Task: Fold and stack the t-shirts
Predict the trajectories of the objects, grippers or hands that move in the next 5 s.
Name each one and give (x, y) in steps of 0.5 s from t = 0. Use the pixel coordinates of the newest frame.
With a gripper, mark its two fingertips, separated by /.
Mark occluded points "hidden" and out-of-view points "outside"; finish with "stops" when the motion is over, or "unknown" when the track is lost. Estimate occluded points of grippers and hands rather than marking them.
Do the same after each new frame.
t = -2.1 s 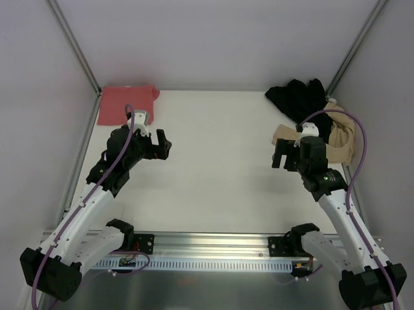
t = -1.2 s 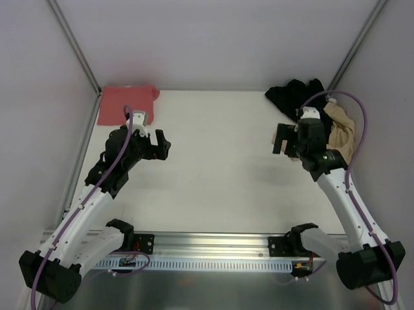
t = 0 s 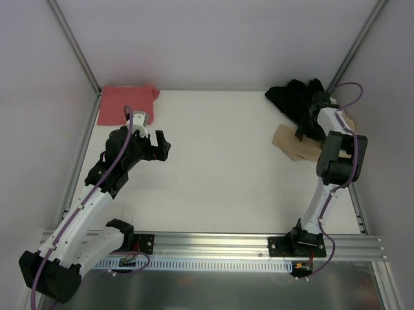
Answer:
tan t-shirt: (322, 138) (321, 138) (297, 144) (271, 152) (241, 166) (234, 167) stops
black t-shirt: (302, 105) (302, 105) (298, 106) (292, 108) (282, 115) stops
robot's right gripper: (303, 140)/(323, 147) (310, 145)/(310, 145) (271, 128)/(271, 128) (233, 145)/(233, 145) (189, 167)/(190, 167) (215, 150)/(235, 145) (244, 148)/(259, 147) (254, 151)/(254, 151) (241, 160)/(241, 160) (218, 161)/(240, 157) (242, 123)/(263, 123)

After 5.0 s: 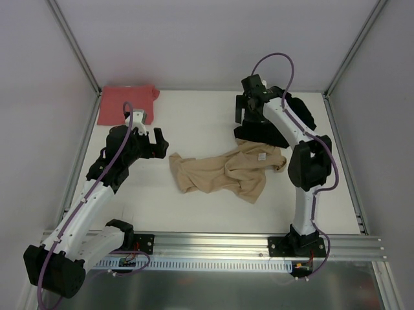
tan t-shirt: (234, 167) (234, 167) (237, 165) (240, 163) stops
black t-shirt: (279, 117) (279, 118) (292, 110) (305, 101) (315, 98) (315, 104) stops
robot's right gripper: (242, 122)/(264, 123) (253, 123)/(254, 123) (275, 114)/(275, 114) (313, 65)/(313, 65) (338, 78)/(358, 84) (273, 92)/(297, 97) (259, 153)/(280, 156) (226, 173)/(246, 171) (220, 166)/(240, 163) (220, 168)/(240, 165) (239, 167)/(239, 167)

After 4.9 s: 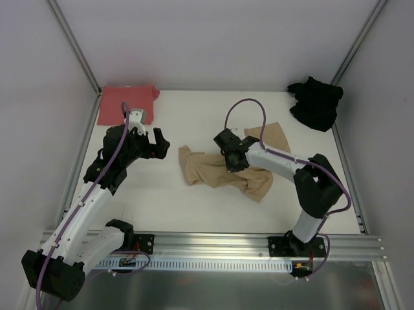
tan t-shirt: (243, 162) (241, 160) (241, 163) (241, 164) (241, 165) (241, 165) (239, 163) (236, 161) (236, 165) (240, 173) (238, 157)
robot's left gripper: (146, 139)/(169, 142) (147, 139)/(169, 143) (151, 143)/(172, 145) (161, 182)/(179, 179) (170, 182)/(188, 182) (186, 179)/(188, 179) (183, 173)/(183, 173) (159, 150)/(160, 150) (144, 159)/(144, 159) (139, 161)/(139, 161) (173, 136)/(173, 136)
robot's right gripper: (235, 169)/(235, 169) (267, 144)/(267, 144) (284, 154)/(284, 154) (280, 161)/(280, 161) (283, 164)/(283, 164) (284, 164)/(284, 164) (283, 165)/(283, 165) (302, 142)/(302, 142) (327, 140)/(327, 140) (334, 144)/(334, 144) (284, 106)/(284, 106)

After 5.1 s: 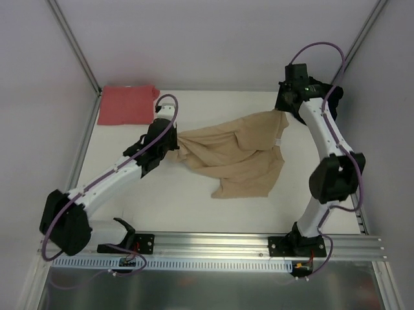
tan t-shirt: (237, 153) (235, 146) (235, 146) (235, 146) (235, 146) (235, 146) (234, 146) (213, 149) (211, 151) stops
robot's left gripper: (174, 136)/(175, 136) (162, 128)/(184, 129) (157, 147)/(180, 148) (169, 149)/(183, 149) (170, 146)/(184, 146) (165, 150)/(176, 149) (165, 146)/(165, 146) (137, 107)/(138, 107) (139, 116)/(140, 115) (143, 122)/(143, 122) (143, 122)/(143, 122)
robot's right gripper: (281, 108)/(281, 108) (275, 100)/(296, 106) (255, 143)/(276, 148) (258, 148)/(279, 152) (258, 151)/(278, 155) (258, 151)/(279, 155) (259, 151)/(280, 155) (258, 150)/(279, 154) (250, 120)/(266, 125) (243, 127)/(257, 132) (249, 126)/(263, 131)

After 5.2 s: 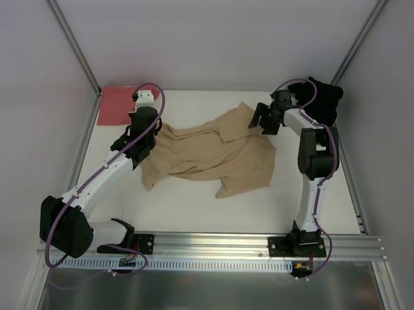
tan t-shirt: (211, 152) (211, 152) (211, 152) (211, 152) (211, 152) (211, 152) (211, 152) (211, 150) (220, 156) (228, 197) (227, 232)
robot's left gripper: (143, 122)/(143, 122) (143, 122)/(144, 122) (143, 122)/(144, 122) (144, 123)/(144, 123) (144, 123)/(144, 123) (144, 123)/(144, 123) (144, 123)/(145, 123) (143, 123)/(143, 122) (123, 126)/(123, 126) (82, 179)/(83, 179) (71, 180)/(71, 181)
robot's right gripper: (249, 127)/(262, 132) (249, 127)/(262, 132) (249, 126)/(262, 132) (248, 123)/(261, 129) (246, 125)/(259, 130) (245, 128)/(258, 134) (251, 133)/(251, 133) (258, 114)/(258, 114) (302, 93)/(302, 93) (377, 190)/(377, 190) (372, 156)/(372, 156)

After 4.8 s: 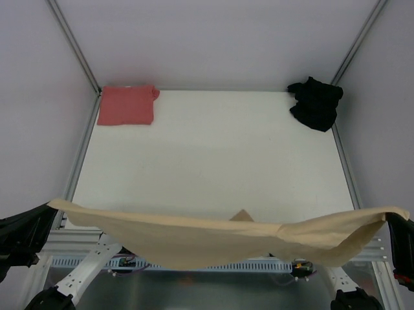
tan t-shirt: (226, 237) (226, 218) (221, 189) (219, 164) (219, 159) stops
robot's left gripper: (57, 200)/(57, 200) (132, 135)/(132, 135) (161, 122)/(161, 122) (158, 110)/(159, 110) (136, 114)/(159, 111) (137, 138)/(159, 133) (140, 150)/(161, 147) (141, 151)/(162, 148) stops
robot's right gripper: (395, 208)/(395, 208) (311, 93)/(311, 93) (263, 104)/(263, 104) (264, 87)/(265, 88) (261, 97)/(279, 102) (239, 95)/(255, 98) (239, 118)/(253, 122) (246, 114)/(260, 118) (252, 112)/(254, 113) (250, 108)/(250, 108) (236, 80)/(248, 86)

